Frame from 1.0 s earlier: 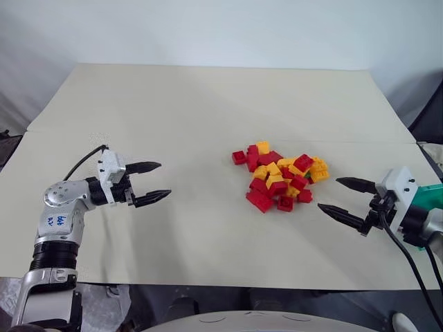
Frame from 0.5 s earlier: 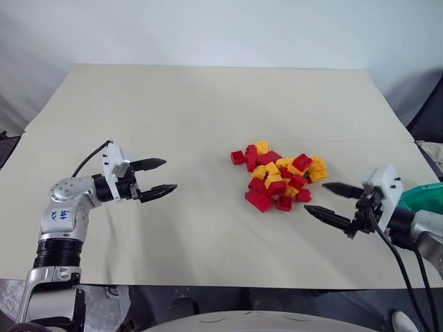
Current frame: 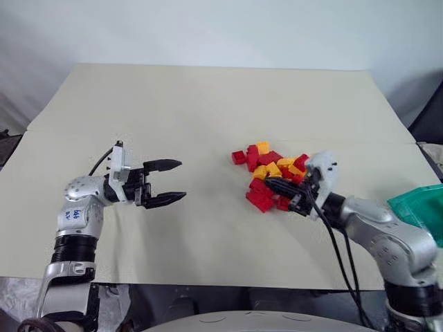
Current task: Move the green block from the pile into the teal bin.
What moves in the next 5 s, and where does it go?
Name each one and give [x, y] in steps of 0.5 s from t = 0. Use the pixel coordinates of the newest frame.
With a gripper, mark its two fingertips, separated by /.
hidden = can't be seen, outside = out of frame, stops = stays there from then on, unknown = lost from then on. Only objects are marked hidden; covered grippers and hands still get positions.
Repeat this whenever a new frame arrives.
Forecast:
green block: hidden [299, 172] [302, 170] [302, 170] [297, 169] [301, 170] [302, 170] [305, 166] [336, 147] [441, 172] [435, 220]
small yellow block: [296, 169] [302, 151] [293, 148] [296, 148] [291, 146] [295, 147] [293, 146] [291, 146] [300, 147] [298, 147] [293, 145]
large yellow block: hidden hidden [362, 170] [363, 173] [358, 170] [362, 174] [360, 174] [358, 174] [368, 177] [365, 173] [360, 170]
red square block: [302, 163] [316, 149] [331, 156] [324, 160] [319, 157] [322, 159] hidden hidden [328, 160] [326, 158] [320, 156]
red square block: [298, 181] hidden hidden [337, 172] [332, 169] [337, 171] [334, 170] [333, 169] [342, 172] [339, 170] [334, 167]
red rectangular block: hidden hidden [313, 172] [314, 171] [309, 169] [313, 171] [312, 169] [312, 168] [323, 175] [320, 174] [316, 172]
small red block: hidden [304, 195] [305, 194] [306, 194] [302, 192] [306, 195] [308, 200] [306, 199] [314, 202] [312, 200] [308, 198]
left gripper: [182, 163]/[187, 194] [188, 158]/[191, 190] [191, 159]/[195, 190] [193, 162]/[195, 193] [195, 163]/[198, 195] [197, 171]/[201, 205] [194, 172]/[200, 206] [199, 167]/[206, 201] [215, 166]/[223, 197] [263, 150]/[269, 184] [278, 160]/[281, 194]
right gripper: [267, 178]/[264, 182] [291, 156]/[295, 162] [315, 162]/[314, 168] [352, 170]/[341, 185] [340, 147]/[324, 175] [300, 148]/[294, 173] [304, 160]/[304, 182] [304, 158]/[298, 175] [336, 140]/[326, 158] [442, 165]/[433, 181] [442, 192]/[437, 201]

